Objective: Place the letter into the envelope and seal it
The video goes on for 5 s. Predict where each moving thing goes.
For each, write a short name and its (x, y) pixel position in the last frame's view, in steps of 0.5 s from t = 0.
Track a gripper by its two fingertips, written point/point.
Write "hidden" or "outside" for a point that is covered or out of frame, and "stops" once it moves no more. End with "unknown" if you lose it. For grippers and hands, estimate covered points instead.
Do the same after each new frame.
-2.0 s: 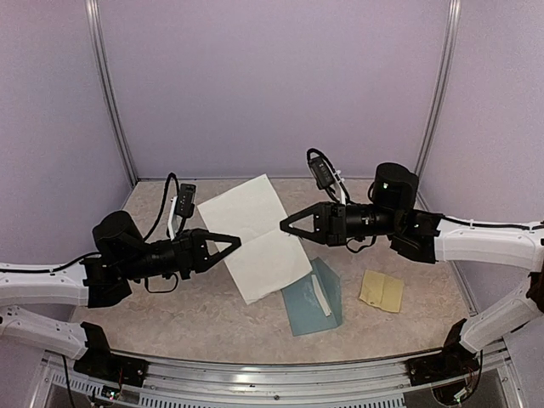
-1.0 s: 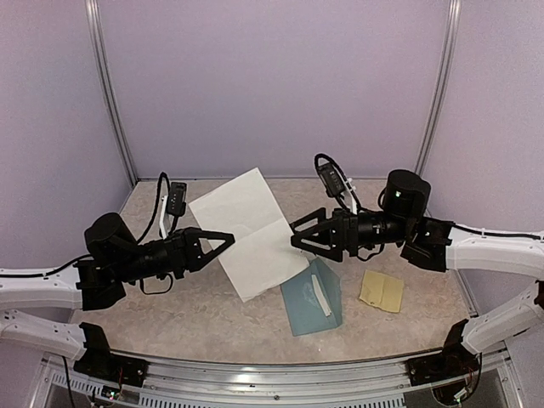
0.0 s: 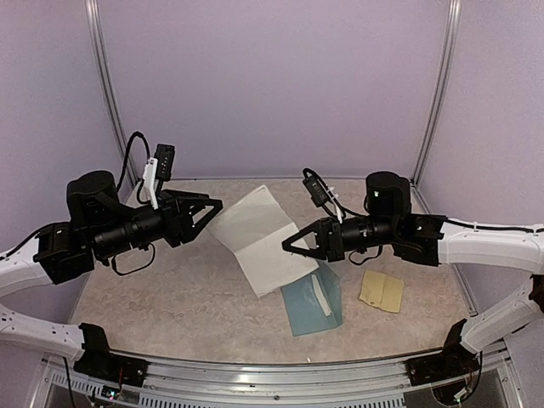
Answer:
white paper letter: (262, 241) (269, 244) (273, 249) (278, 259) (281, 270) (285, 277) (287, 281) (287, 281) (285, 278) (283, 275) (280, 275)
robot's left gripper: (209, 198)/(221, 204) (232, 213)/(243, 224) (256, 223)/(268, 235) (267, 234)/(276, 250) (270, 239)/(280, 259) (279, 249)/(284, 262) (280, 248)/(288, 272) (283, 260)/(286, 273) (281, 265)/(283, 272) (278, 266)/(279, 272) (274, 268)/(274, 269)
robot's right gripper: (284, 244)/(284, 244) (289, 242)/(289, 242) (288, 249)/(288, 249) (289, 253)/(289, 253) (290, 262)/(290, 262) (290, 265)/(290, 265) (291, 269)/(291, 269) (292, 269)/(292, 269) (290, 262)/(289, 262) (290, 261)/(290, 261) (299, 257)/(298, 242)

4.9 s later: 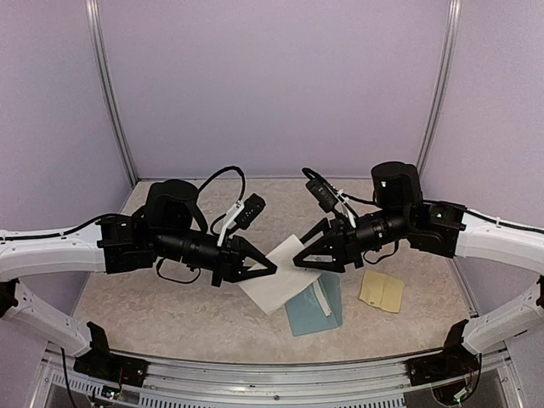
white paper letter: (280, 275) (278, 273) (278, 269) (278, 269) (280, 266) (283, 264) (279, 268) (277, 276) stops
robot's left gripper: (275, 268)/(275, 269) (270, 264)/(271, 264) (268, 258)/(269, 266) (259, 264)/(259, 265) (253, 267)/(253, 270) (247, 270)/(248, 272) (257, 259)/(259, 269) (268, 257)/(269, 265) (272, 258)/(273, 262) (277, 251)/(277, 252) (282, 249)/(282, 249)
robot's right gripper: (295, 261)/(293, 250) (306, 256)/(304, 234) (297, 259)/(297, 259) (298, 260)/(298, 260) (301, 257)/(301, 257) (303, 255)/(303, 255) (299, 260)/(299, 260) (296, 266)/(296, 266) stops

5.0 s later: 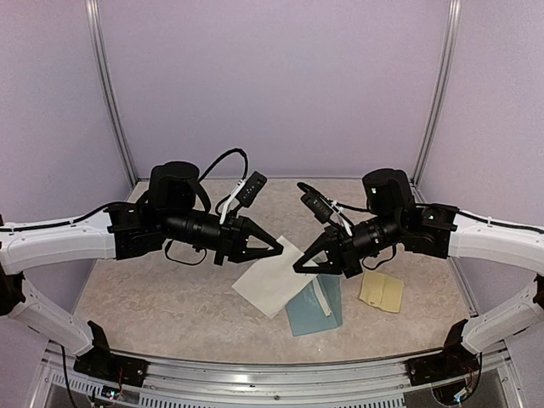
white paper letter: (275, 277) (276, 277) (277, 277) (275, 274) (268, 236) (267, 221) (284, 219) (333, 277) (337, 288) (337, 294) (339, 296)
robot's left gripper: (282, 249)/(282, 249) (286, 244)/(286, 245) (286, 238)/(287, 248) (279, 259)/(279, 260) (258, 216)/(258, 216) (255, 204)/(255, 205) (259, 220)/(270, 224) (274, 274)/(289, 272) (279, 293)/(294, 290) (282, 299)/(297, 296) (282, 299)/(297, 296)
robot's right gripper: (295, 268)/(295, 268) (295, 269)/(295, 269) (294, 269)/(294, 269) (295, 268)/(295, 267) (288, 250)/(294, 239) (279, 230)/(279, 226) (291, 223)/(291, 223) (341, 277)/(341, 277) (343, 286)/(343, 286) (343, 294)/(343, 294) (347, 297)/(347, 297)

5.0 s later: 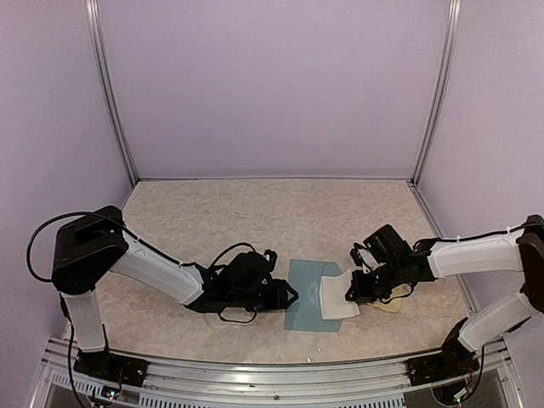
robot's left gripper: (282, 299)/(297, 296) (288, 299)/(301, 296) (284, 297)/(297, 295) (294, 287)/(305, 287) (295, 288)/(305, 287) (296, 290)/(306, 290) (295, 292)/(305, 291) (290, 295)/(300, 293) (284, 295)/(298, 293) (275, 297)/(290, 295) (278, 298)/(292, 296)
robot's right gripper: (347, 297)/(347, 297) (344, 299)/(344, 299) (344, 292)/(344, 292) (344, 292)/(345, 292) (348, 292)/(349, 292) (346, 297)/(346, 297) (336, 292)/(336, 293) (345, 289)/(345, 289) (346, 296)/(346, 296) (344, 293)/(344, 293) (336, 295)/(337, 295)

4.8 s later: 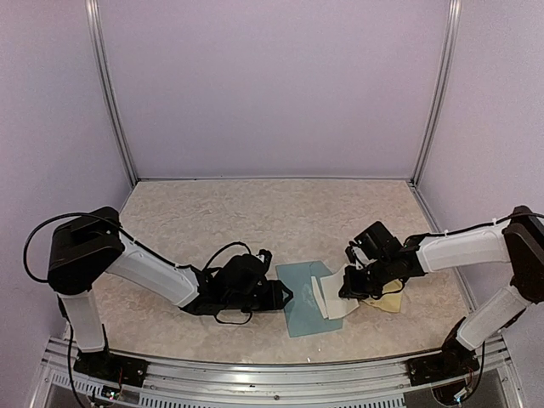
white paper letter: (339, 293) (334, 294) (331, 293) (335, 276) (330, 281) (330, 286) (330, 292) (330, 296) (331, 297) (328, 262) (324, 261)
robot's left gripper: (277, 298)/(292, 296) (279, 298)/(293, 296) (279, 298)/(293, 296) (280, 298)/(293, 296) (280, 298)/(293, 296) (280, 298)/(293, 296) (280, 298)/(293, 296) (281, 298)/(294, 296) (281, 298)/(294, 296) (271, 277)/(291, 275) (286, 257)/(299, 258)
robot's right gripper: (340, 294)/(340, 294) (332, 296)/(332, 296) (330, 294)/(331, 294) (333, 276)/(333, 276) (329, 282)/(329, 282) (330, 287)/(330, 287) (330, 292)/(330, 292) (331, 298)/(331, 298) (333, 298)/(333, 298) (326, 267)/(327, 267) (320, 256)/(320, 256)

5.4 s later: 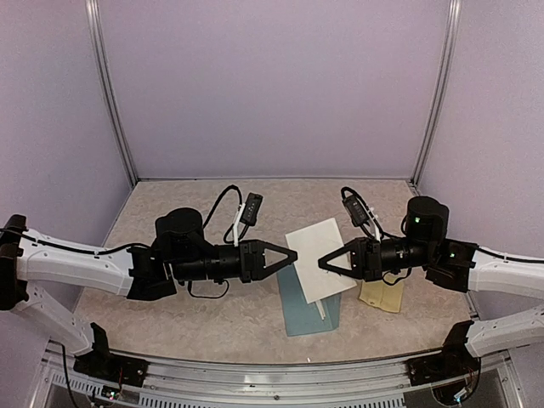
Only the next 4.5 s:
white paper letter: (320, 261) (322, 265) (326, 270) (329, 275) (333, 285) (336, 295) (332, 293) (329, 293) (326, 289) (322, 287)
robot's left gripper: (296, 255)/(296, 255) (289, 244)/(289, 244) (282, 251)/(282, 251) (270, 246)/(275, 243) (267, 292)/(283, 286) (271, 298)/(287, 292) (273, 298)/(289, 293) (277, 295)/(292, 290) stops
robot's right gripper: (319, 264)/(319, 264) (320, 269)/(320, 269) (320, 272)/(320, 272) (325, 271)/(325, 271) (335, 292)/(335, 292) (334, 293)/(334, 293) (332, 292)/(332, 292) (328, 293)/(328, 293) (326, 292)/(326, 292) (319, 289)/(319, 289)

